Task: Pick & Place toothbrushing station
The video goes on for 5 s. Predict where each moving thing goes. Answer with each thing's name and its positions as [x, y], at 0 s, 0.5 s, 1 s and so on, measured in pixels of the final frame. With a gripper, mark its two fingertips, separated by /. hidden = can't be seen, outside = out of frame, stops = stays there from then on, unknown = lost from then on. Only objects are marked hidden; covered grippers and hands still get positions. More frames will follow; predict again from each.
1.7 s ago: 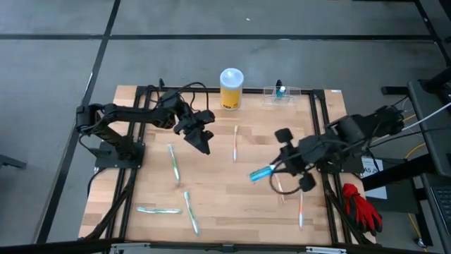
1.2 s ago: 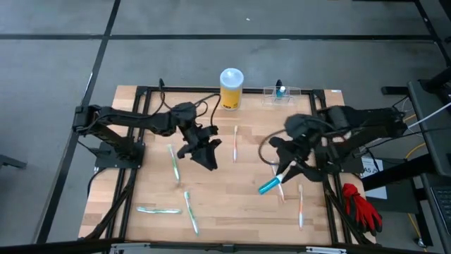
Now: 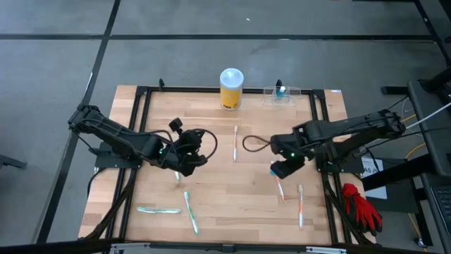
blue toothpaste tube: [273, 167] hidden hidden hidden [274, 150] [274, 147] [274, 144] [271, 145] [265, 148] [260, 150] [260, 150]
robot's left gripper: [204, 131]/[204, 131] [200, 128]/[200, 128] [198, 127]/[198, 127] [199, 128]/[199, 129] [198, 132]/[198, 132] [198, 132]/[198, 132] [196, 131]/[196, 131] [194, 132]/[194, 132] [187, 129]/[187, 129] [176, 128]/[176, 128] [176, 130]/[176, 130]
robot's right gripper: [285, 177]/[288, 175] [288, 160]/[290, 157] [281, 128]/[284, 126] [280, 141]/[283, 138] [273, 158]/[276, 156] [276, 150]/[279, 147] [277, 148]/[280, 145] [276, 144]/[279, 142] [273, 152]/[275, 151] [247, 156]/[249, 151] [249, 150]/[253, 143]

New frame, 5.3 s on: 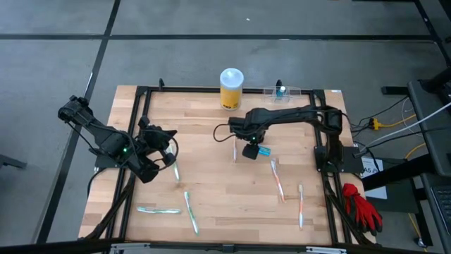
robot's left gripper: [176, 131]/[176, 131] [177, 131]/[177, 132] [178, 132]/[178, 132] [178, 132]/[178, 132] [178, 132]/[178, 132] [178, 132]/[178, 132] [178, 132]/[178, 132] [176, 134]/[176, 134] [166, 130]/[166, 130] [164, 126]/[164, 126] [164, 126]/[164, 126]
robot's right gripper: [254, 151]/[257, 142] [251, 150]/[254, 142] [255, 154]/[258, 145] [250, 153]/[253, 145] [251, 152]/[253, 145] [253, 149]/[254, 146] [249, 120]/[252, 117] [273, 106]/[277, 106] [288, 82]/[293, 82] [286, 77]/[291, 77] [290, 86]/[294, 86]

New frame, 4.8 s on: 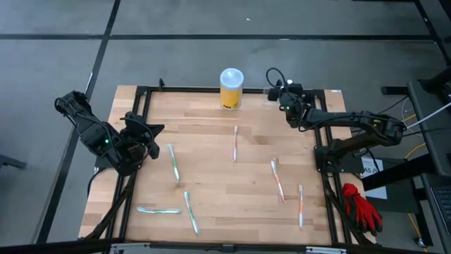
robot's right gripper: [287, 82]/[291, 82] [285, 85]/[289, 85] [284, 86]/[288, 86] [282, 89]/[285, 89] [283, 91]/[287, 92] [282, 91]/[286, 91] [282, 91]/[286, 91] [280, 91]/[286, 92] [281, 91]/[287, 92] [283, 86]/[289, 87] [281, 82]/[287, 80]

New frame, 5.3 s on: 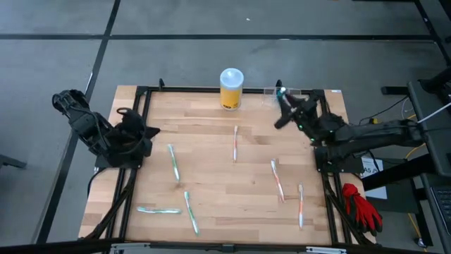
orange and white toothbrush: [278, 181] [278, 181] [278, 181] [278, 181] [278, 181] [275, 177] [271, 171] [263, 128] [259, 107] stops
robot's left gripper: [160, 129]/[160, 130] [173, 145]/[173, 145] [173, 126]/[173, 126] [170, 125]/[170, 126] [168, 126]/[168, 127] [167, 124]/[167, 124] [166, 122]/[166, 122] [165, 118]/[165, 118] stops
robot's right gripper: [278, 96]/[283, 93] [283, 137]/[288, 135] [277, 159]/[282, 159] [269, 158]/[275, 158] [270, 159]/[275, 159] [273, 160]/[278, 160] [268, 152]/[268, 152] [280, 106]/[281, 106] [285, 89]/[285, 89] [265, 105]/[269, 105] [240, 126]/[246, 127]

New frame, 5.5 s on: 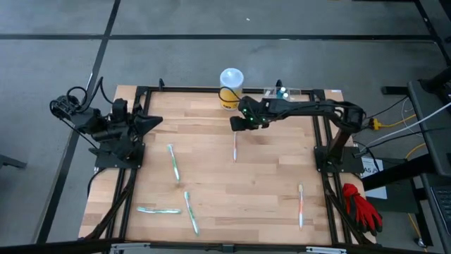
orange and white toothbrush: [235, 143] [235, 143] [235, 143] [235, 143] [235, 144] [232, 149] [262, 129] [287, 108] [301, 89] [298, 77] [297, 74]
robot's left gripper: [164, 120]/[164, 120] [163, 121]/[163, 122] [163, 122]/[163, 122] [162, 120]/[162, 121] [162, 120]/[162, 121] [162, 120]/[162, 120] [157, 118]/[157, 118] [153, 110]/[153, 111] [156, 109]/[156, 109] [163, 111]/[163, 112] [172, 117]/[172, 117]
robot's right gripper: [237, 128]/[243, 128] [235, 127]/[241, 127] [235, 129]/[240, 128] [233, 129]/[239, 128] [233, 127]/[236, 126] [227, 130]/[227, 130] [258, 109]/[258, 109] [310, 86]/[310, 86] [307, 71]/[307, 71] [303, 62]/[303, 62] [301, 59]/[301, 59]

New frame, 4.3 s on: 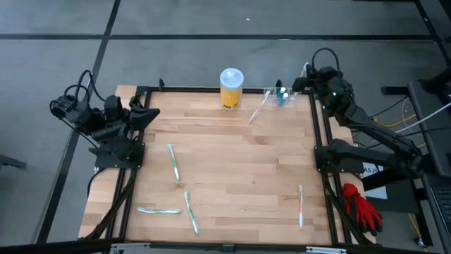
orange and white toothbrush: [300, 79] [297, 74] [297, 77] [296, 84] [294, 87] [293, 89] [292, 89] stops
robot's left gripper: [161, 111]/[161, 112] [167, 114]/[167, 114] [177, 119]/[177, 120] [181, 120]/[181, 120] [186, 122]/[186, 122] [186, 123]/[186, 123] [186, 123]/[186, 123] [186, 124]/[186, 124] [185, 124]/[185, 124] [173, 120]/[173, 120] [175, 125]/[175, 125]
robot's right gripper: [307, 65]/[307, 65] [303, 59]/[303, 59] [300, 64]/[300, 64] [301, 71]/[301, 71] [297, 76]/[297, 76] [295, 79]/[295, 79] [295, 79]/[297, 78] [294, 78]/[299, 77] [275, 111]/[277, 109] [279, 176]/[279, 174] [302, 207]/[299, 204]

